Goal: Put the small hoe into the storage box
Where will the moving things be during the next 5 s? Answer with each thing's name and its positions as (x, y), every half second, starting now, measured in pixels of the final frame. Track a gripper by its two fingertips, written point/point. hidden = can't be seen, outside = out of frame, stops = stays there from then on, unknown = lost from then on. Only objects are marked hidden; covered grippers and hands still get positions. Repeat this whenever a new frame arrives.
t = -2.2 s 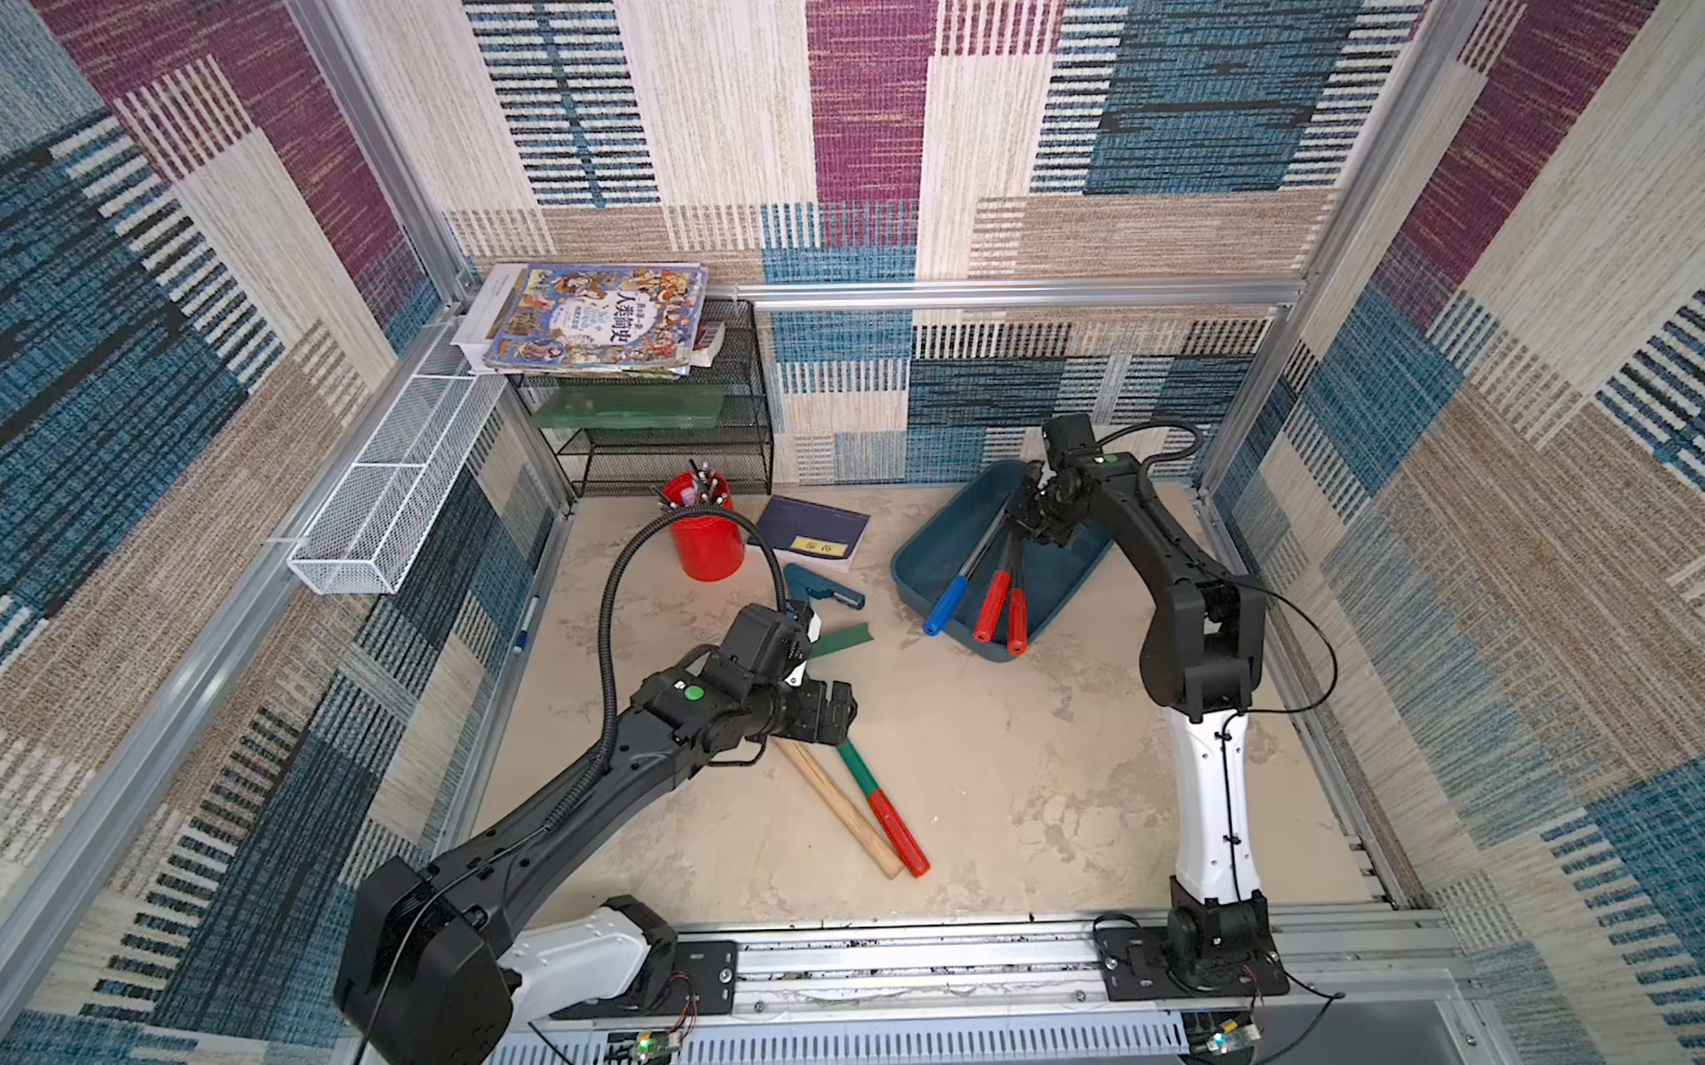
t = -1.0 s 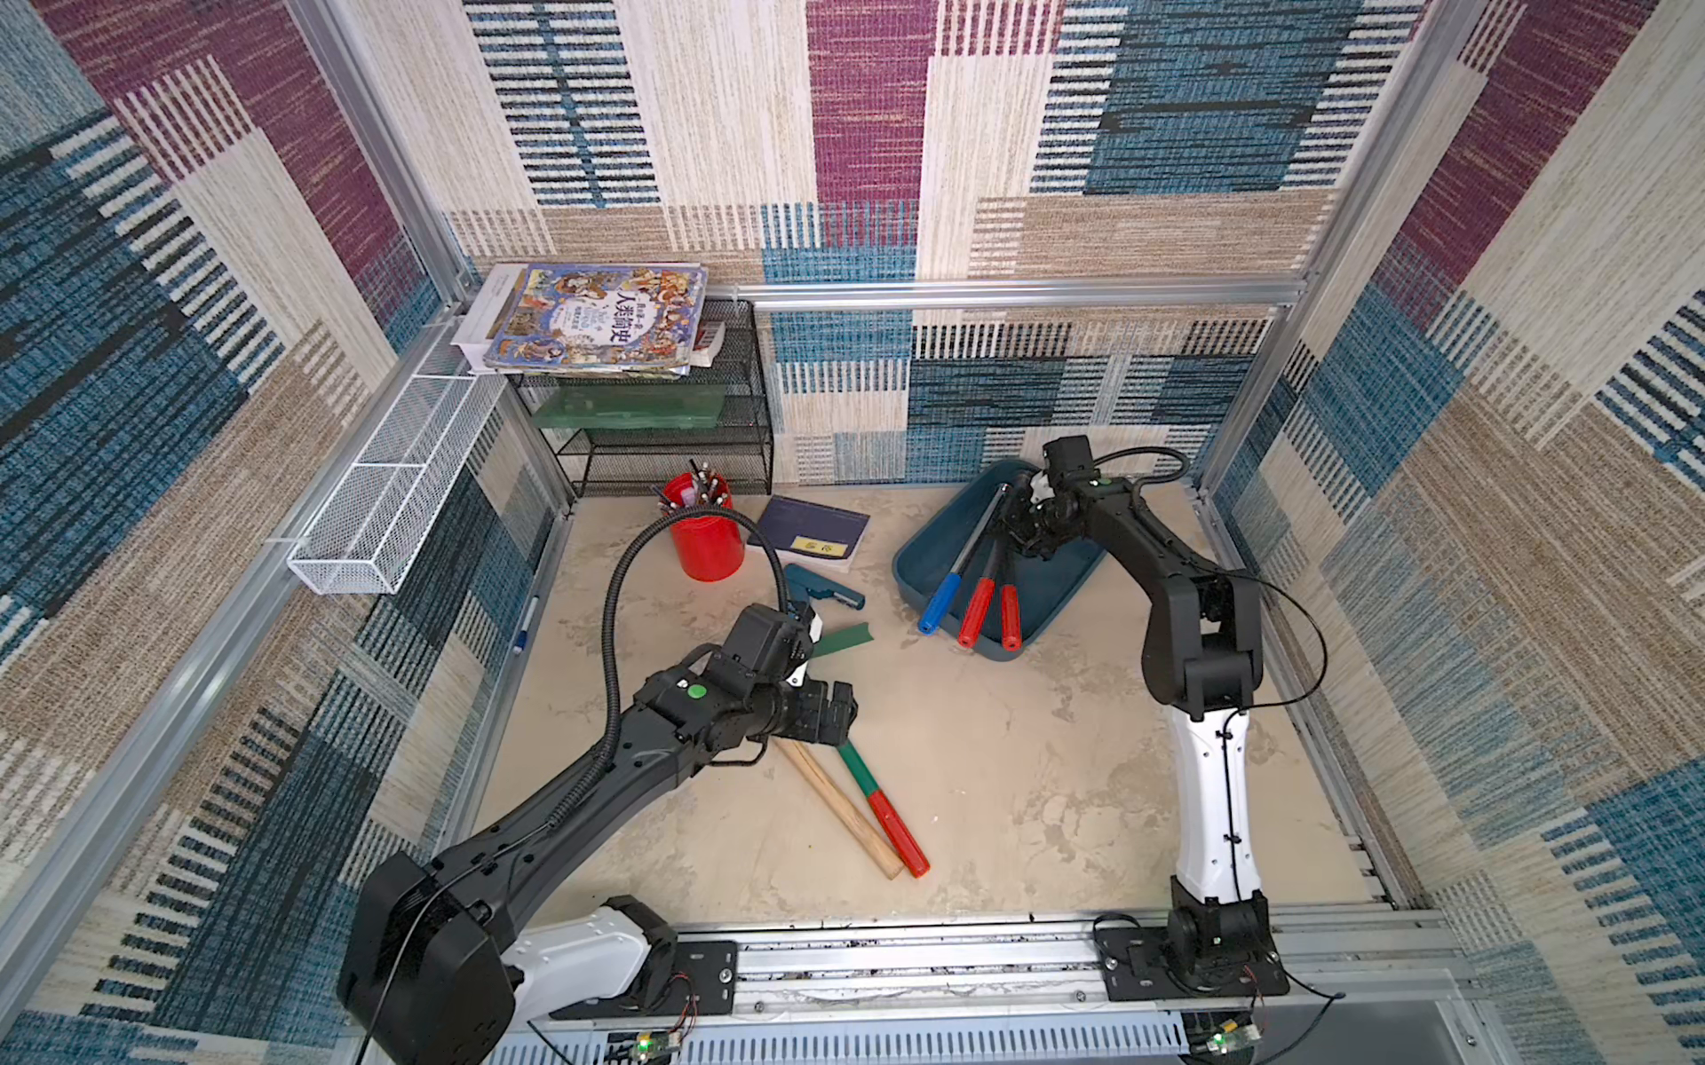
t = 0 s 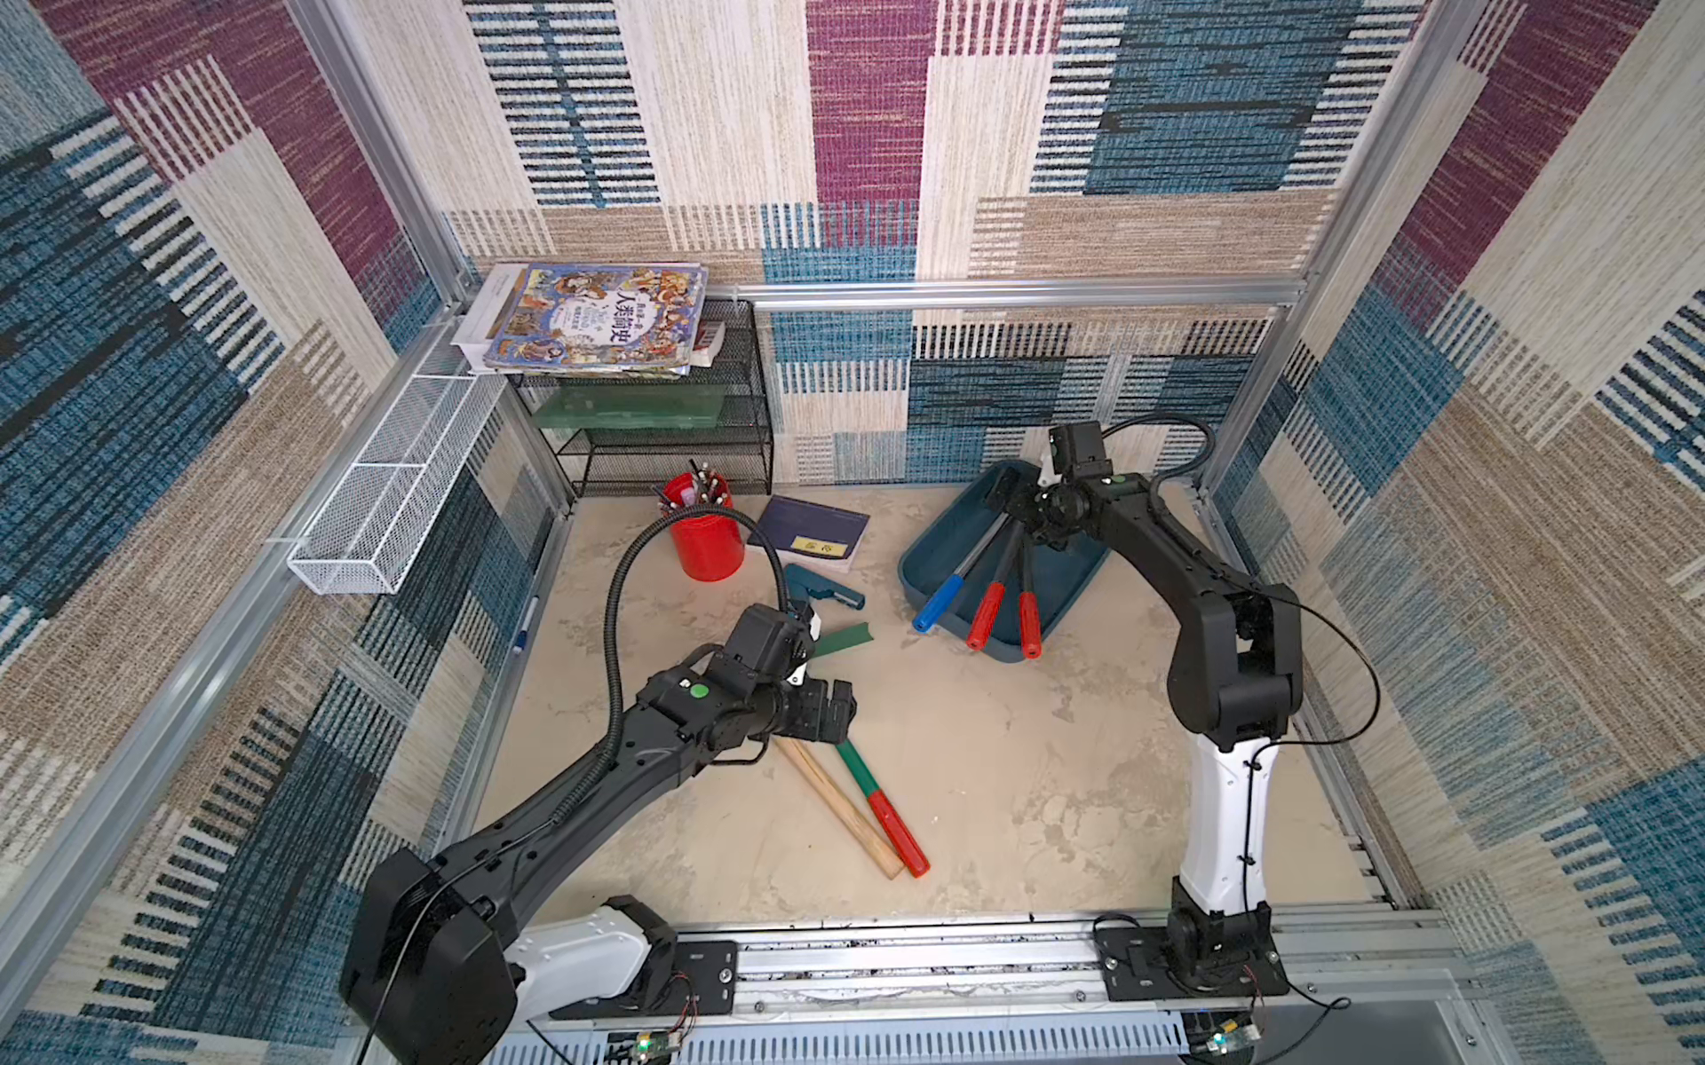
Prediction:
green hoe with red grip: (858, 753) (858, 753) (858, 753) (858, 753) (858, 753) (858, 753) (858, 753) (860, 749) (864, 743) (867, 730) (872, 704)
robot's left gripper: (788, 699)/(855, 709) (782, 696)/(851, 703) (771, 685)/(841, 688) (730, 686)/(801, 675) (723, 707)/(792, 693) (719, 709)/(788, 694) (715, 714)/(784, 699) (714, 715)/(783, 699) (711, 716)/(780, 699) (719, 719)/(787, 701) (741, 710)/(806, 695)
robot's right gripper: (982, 498)/(1027, 526) (968, 492)/(1024, 507) (909, 548)/(960, 541) (872, 639)/(917, 622) (846, 689)/(886, 669) (832, 723)/(866, 703) (829, 738)/(856, 721) (831, 747)/(854, 732) (834, 739)/(848, 731) (835, 724)/(850, 716) (836, 687)/(852, 680)

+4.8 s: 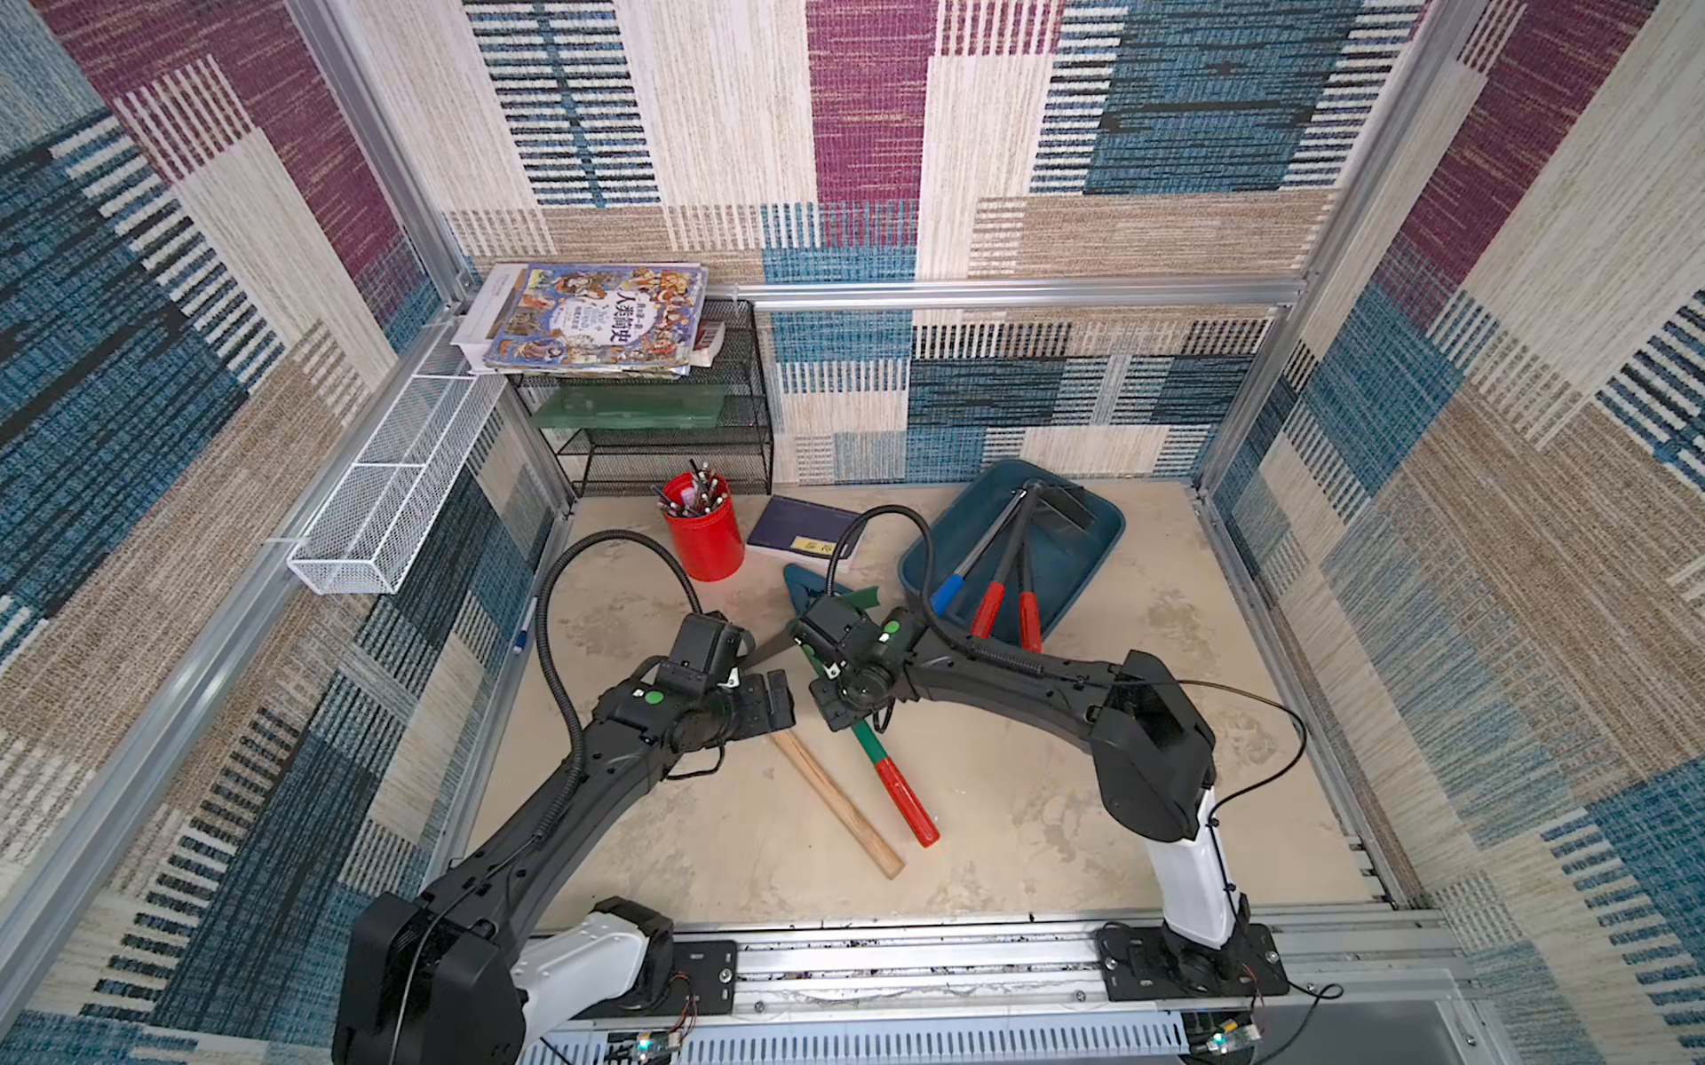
green hoe with red grip: (869, 719) (877, 687) (886, 643) (920, 599) (962, 560) (1005, 545) (1023, 547) (1028, 552) stops
robot's left gripper: (724, 718)/(792, 701) (757, 700)/(819, 688) stops
robot's right gripper: (834, 707)/(849, 699) (842, 669)/(857, 662) (856, 617)/(873, 613) (897, 570)/(913, 569) (944, 531)/(959, 535) (994, 515)/(1007, 522) (1015, 517)/(1026, 525) (1018, 519)/(1027, 527) (1017, 532)/(1026, 541) stops

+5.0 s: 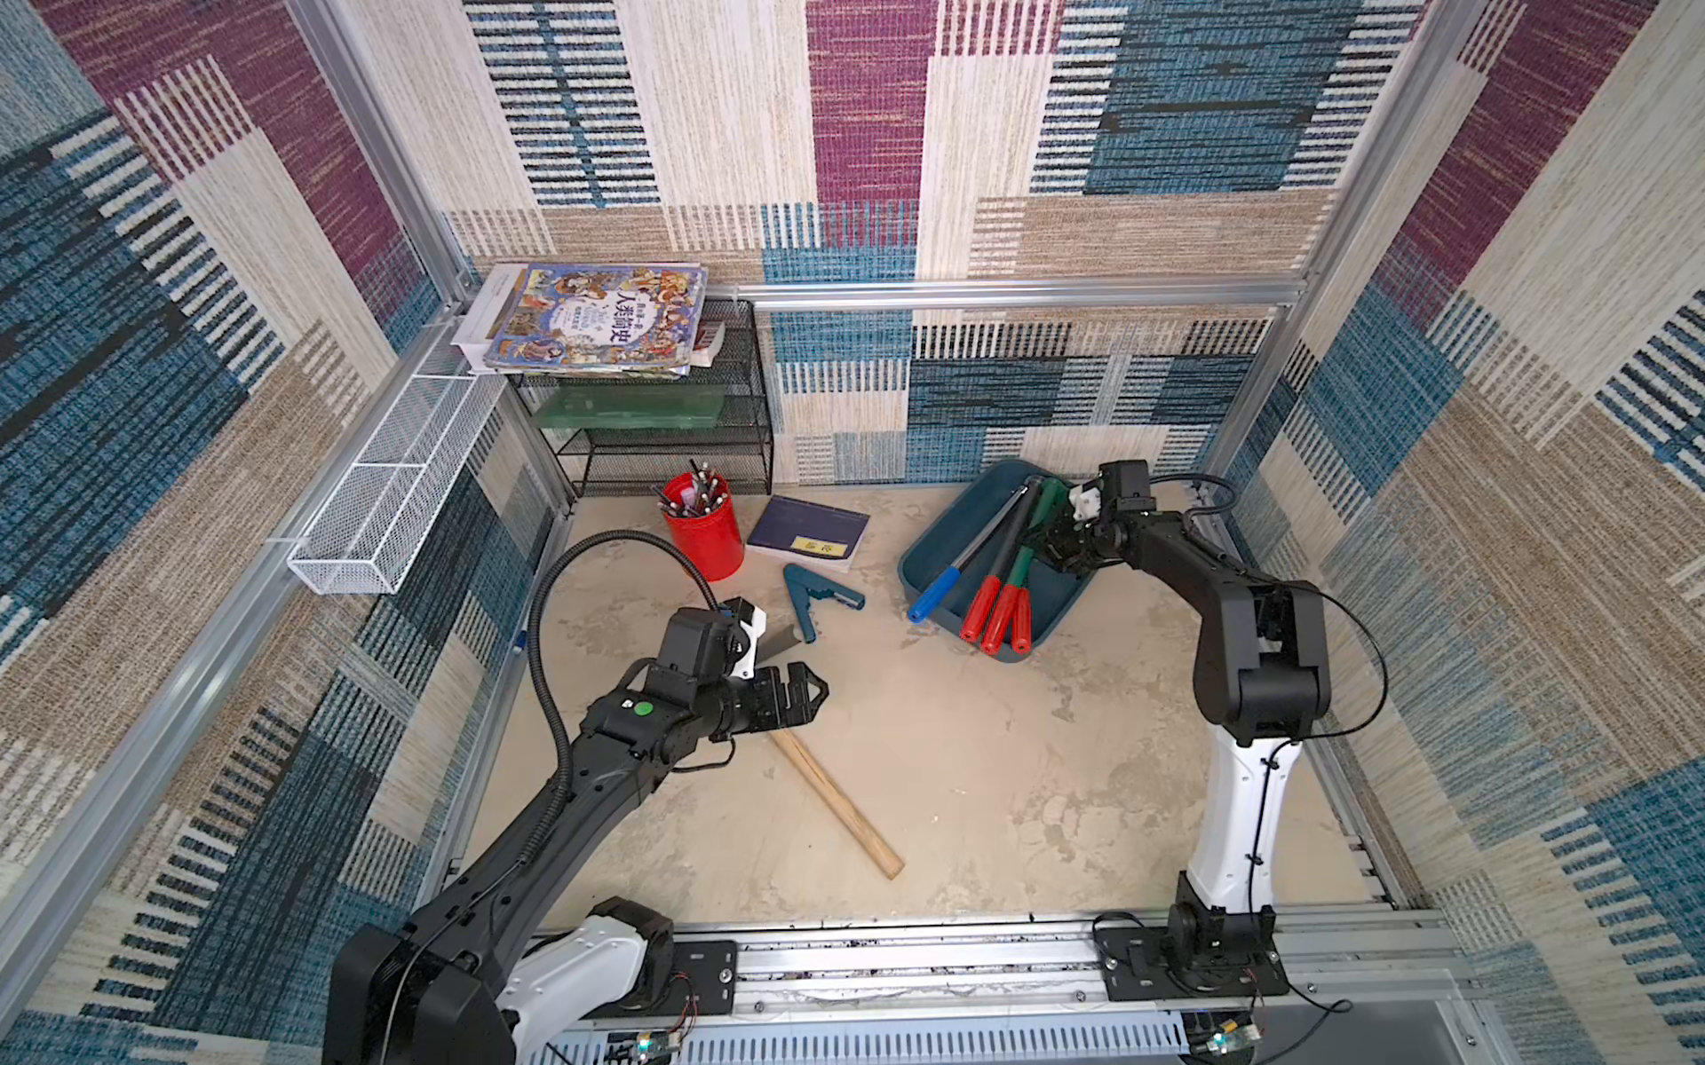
robot's left gripper: (766, 701)/(826, 689) (766, 701)/(826, 690) (766, 701)/(826, 690) (765, 702)/(825, 690) (755, 698)/(818, 685) (748, 701)/(812, 685) (738, 715)/(804, 699) (717, 729)/(787, 713) (697, 742)/(768, 724) stops
robot's right gripper: (1020, 539)/(1027, 549) (1020, 536)/(1031, 551) (1020, 525)/(1040, 550) (1013, 509)/(1050, 537) (957, 520)/(994, 527) (873, 594)/(911, 583) (833, 654)/(868, 636) (808, 720)/(840, 697) (785, 743)/(815, 720) (778, 744)/(805, 725) (773, 749)/(794, 733)

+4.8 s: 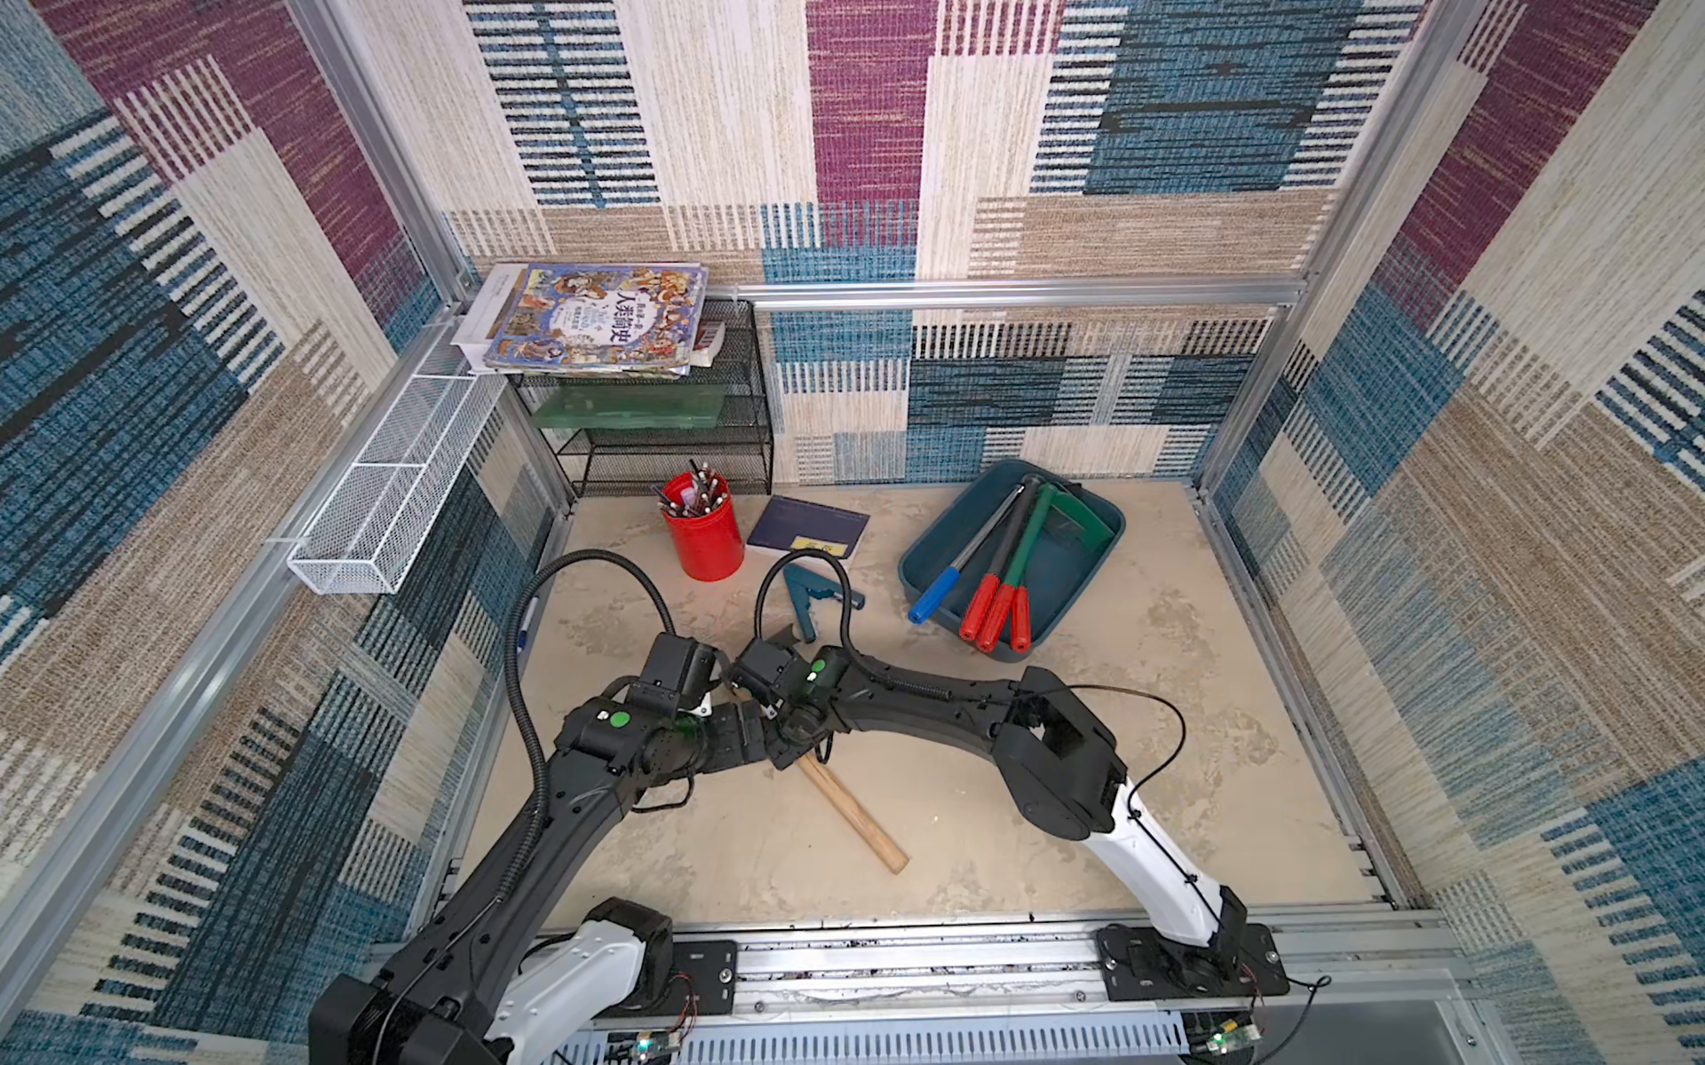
wooden-handled hoe: (815, 761) (815, 761) (827, 751) (839, 736) (854, 709) (877, 670) (920, 629) (952, 600) (989, 571) (1012, 562) (1022, 562)
robot's left gripper: (693, 754)/(764, 735) (694, 750)/(765, 732) (696, 750)/(768, 732) (698, 748)/(769, 730) (699, 747)/(770, 728) (705, 746)/(774, 727) (728, 727)/(794, 711) (759, 703)/(820, 691) (775, 696)/(835, 688) stops
robot's right gripper: (771, 751)/(796, 733) (780, 742)/(795, 732) (796, 730)/(811, 720) (795, 716)/(811, 706) (801, 686)/(817, 676) (828, 638)/(845, 631) (892, 585)/(910, 584) (935, 555)/(952, 559) (978, 530)/(993, 537) (1011, 522)/(1024, 531) (1027, 520)/(1037, 531)

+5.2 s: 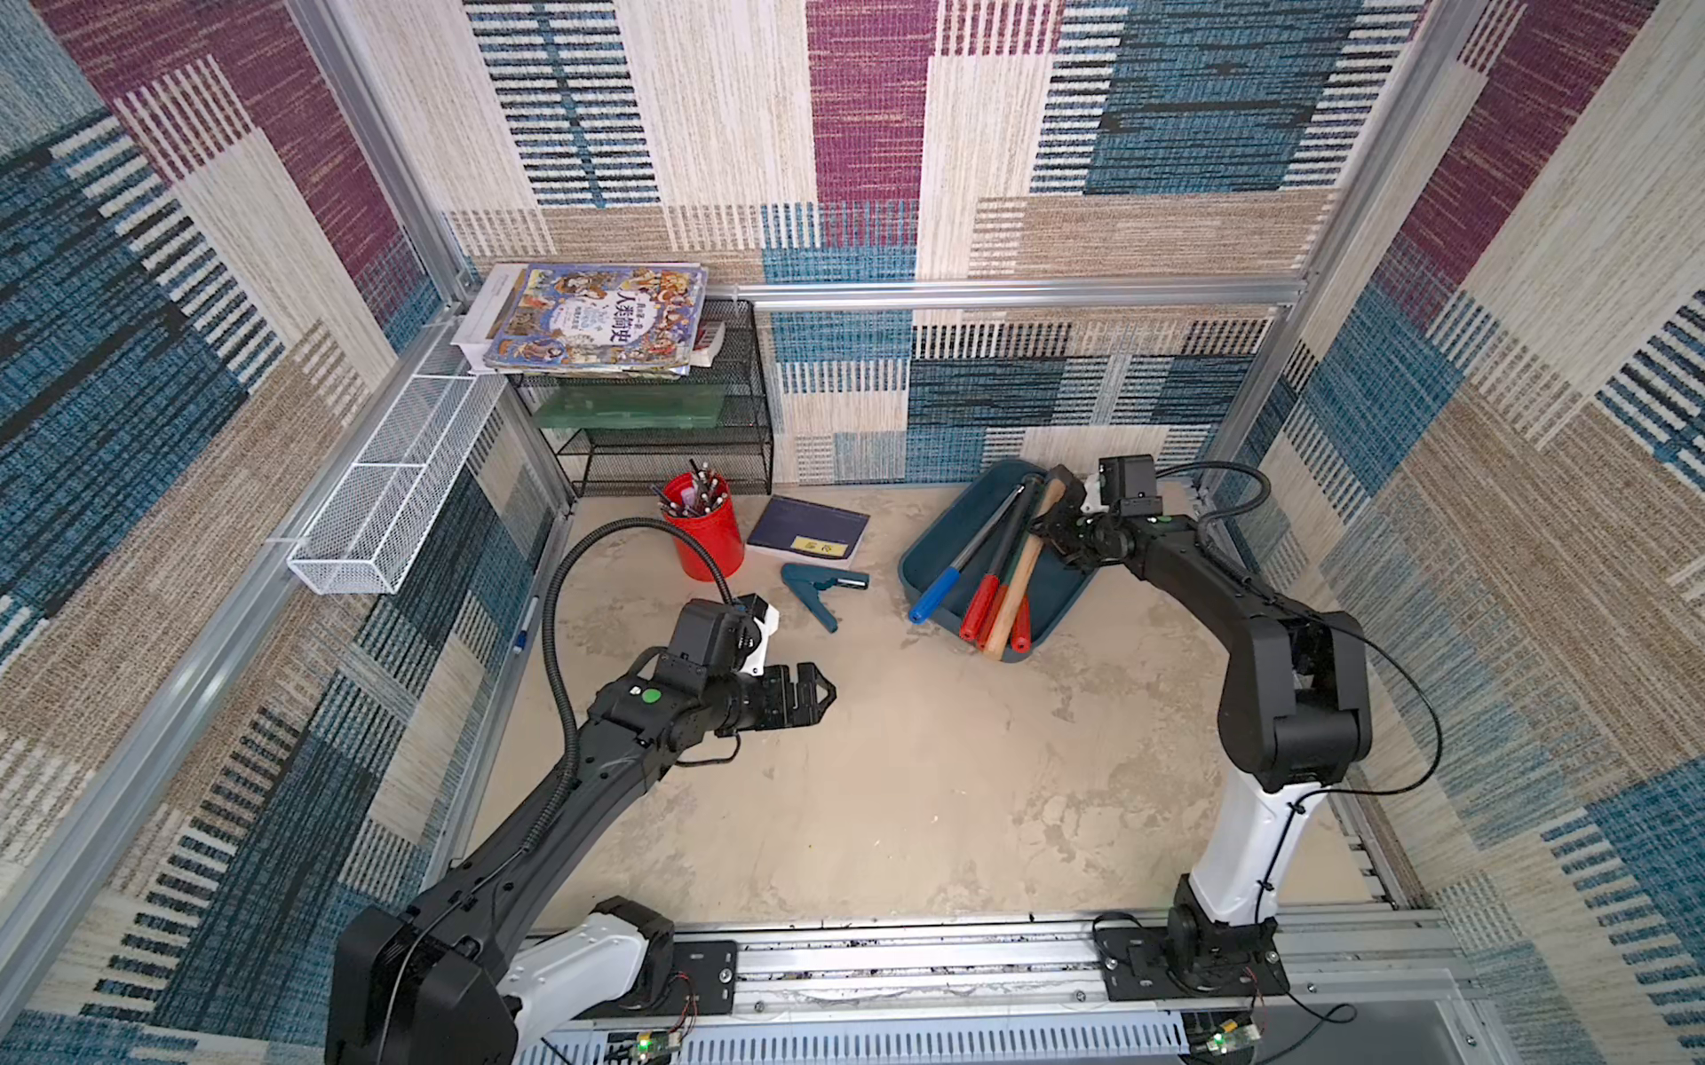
robot's left gripper: (774, 701)/(835, 694) (774, 701)/(834, 694) (774, 702)/(834, 694) (773, 702)/(834, 695) (772, 701)/(833, 694) (764, 689)/(828, 684) (761, 674)/(827, 672) (748, 646)/(816, 658) (688, 638)/(754, 655) (666, 650)/(731, 659) (663, 641)/(727, 649)
robot's right gripper: (1027, 526)/(1037, 537) (1030, 529)/(1039, 541) (1026, 533)/(1034, 546) (1023, 530)/(1032, 544) (1023, 521)/(1044, 551) (1023, 504)/(1059, 545) (1036, 507)/(1077, 545) (1059, 534)/(1110, 564) (1101, 558)/(1159, 584) (1122, 583)/(1186, 604) (1133, 595)/(1199, 613)

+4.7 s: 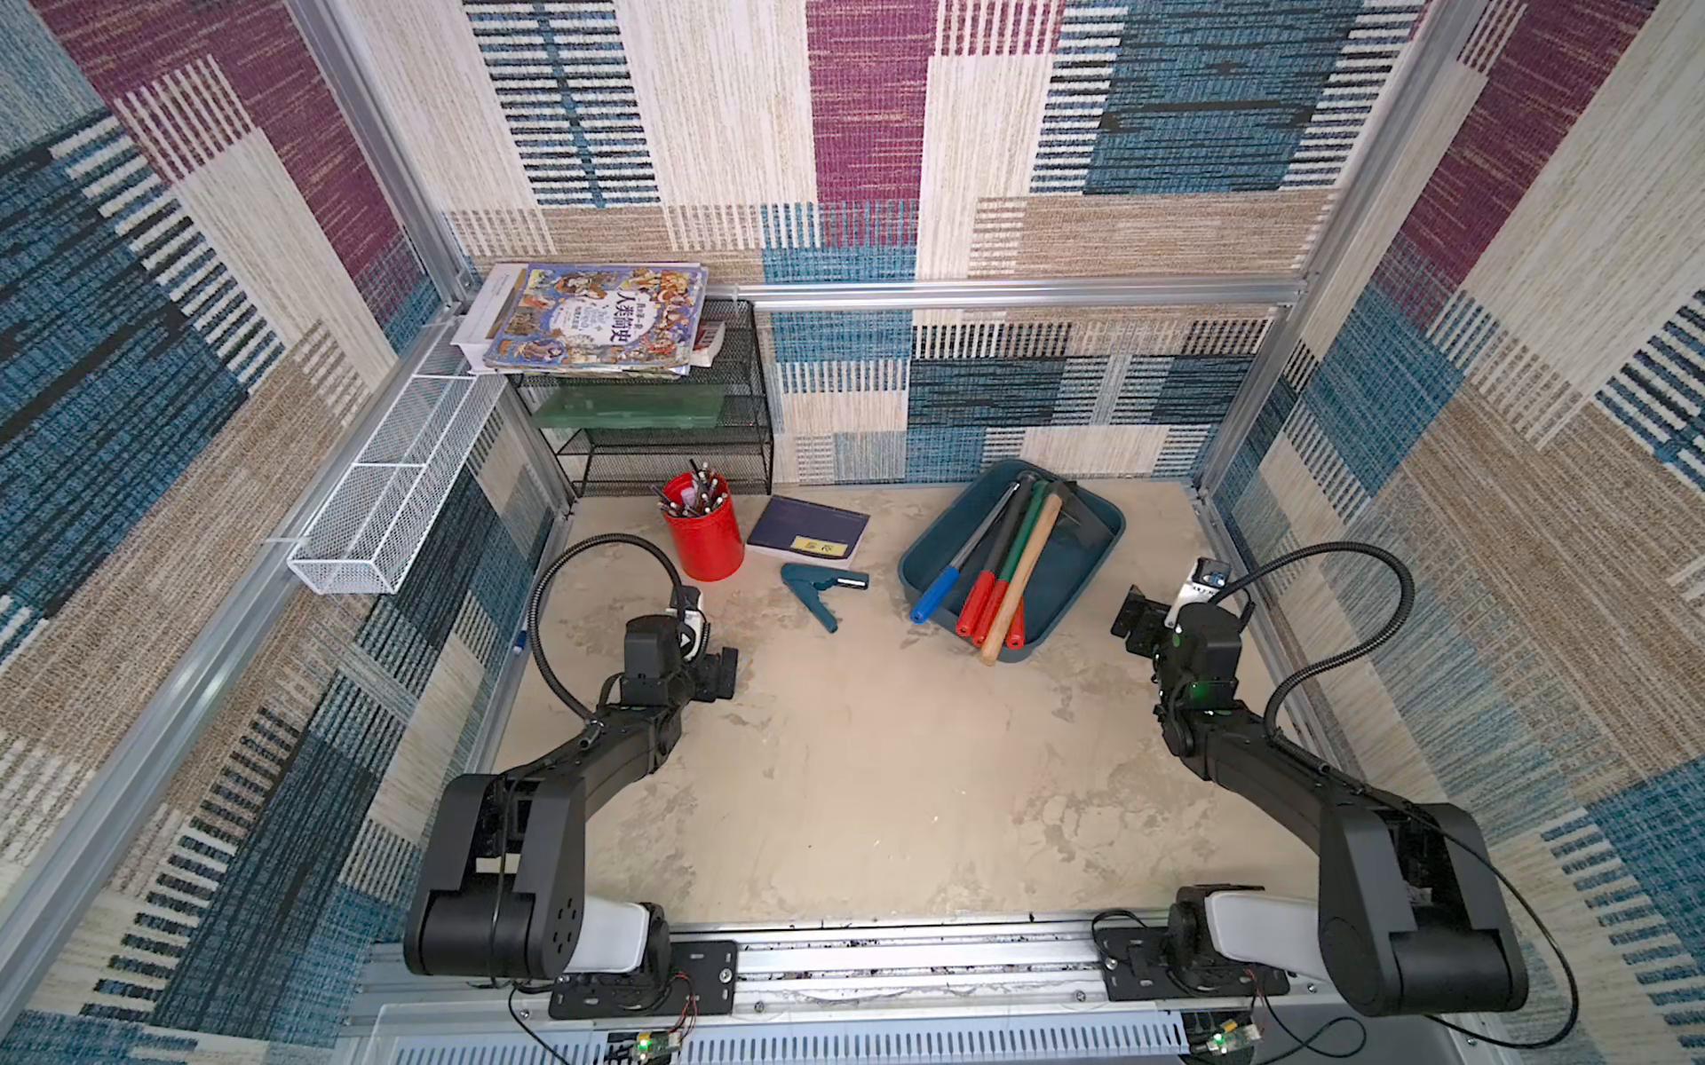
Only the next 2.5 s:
robot's right gripper: (1133, 590)/(1199, 609) (1131, 596)/(1198, 611) (1113, 628)/(1181, 640) (1127, 608)/(1193, 624) stops

